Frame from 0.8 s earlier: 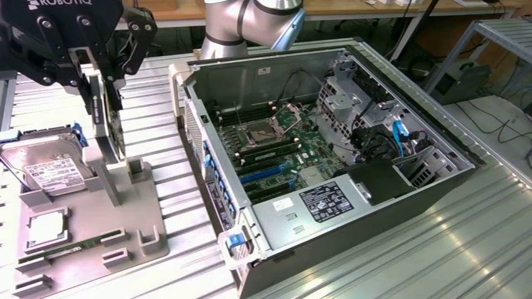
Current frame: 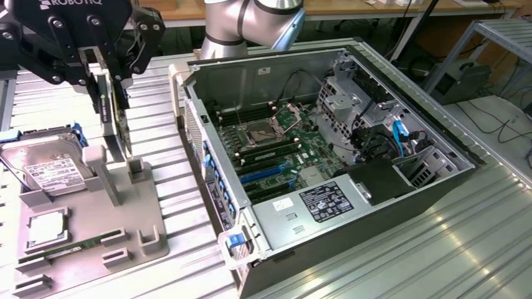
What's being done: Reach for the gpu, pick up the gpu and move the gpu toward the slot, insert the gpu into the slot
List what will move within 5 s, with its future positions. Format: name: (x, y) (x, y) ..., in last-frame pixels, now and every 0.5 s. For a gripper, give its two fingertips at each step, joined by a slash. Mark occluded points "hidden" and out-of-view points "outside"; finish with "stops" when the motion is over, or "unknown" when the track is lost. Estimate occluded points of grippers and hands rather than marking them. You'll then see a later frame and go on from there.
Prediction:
graphics card: (114, 110) (135, 105) (155, 100) (174, 97) (194, 95) (212, 93) (230, 92) (247, 91) (264, 90) (281, 88) (298, 86)
gripper: (127, 104)/(110, 107) (143, 102)/(126, 105) (163, 99)/(147, 101) (179, 96)/(163, 99) (195, 94)/(181, 96) (221, 91)/(207, 93) (237, 89)/(224, 91) (257, 86)/(244, 89) (272, 85)/(260, 87) (285, 83)/(273, 85) (301, 80)/(290, 82)

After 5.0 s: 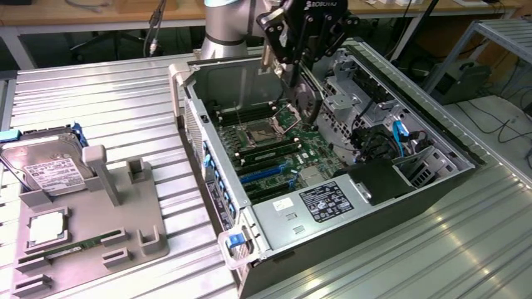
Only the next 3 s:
graphics card: (298, 86) (311, 83) (318, 82) (322, 81) (318, 76) (315, 73) (314, 72)
gripper: (301, 80)/(290, 82) (314, 78)/(303, 80) (324, 77)/(314, 79) (323, 76)/(313, 78) (320, 71)/(310, 73) stops

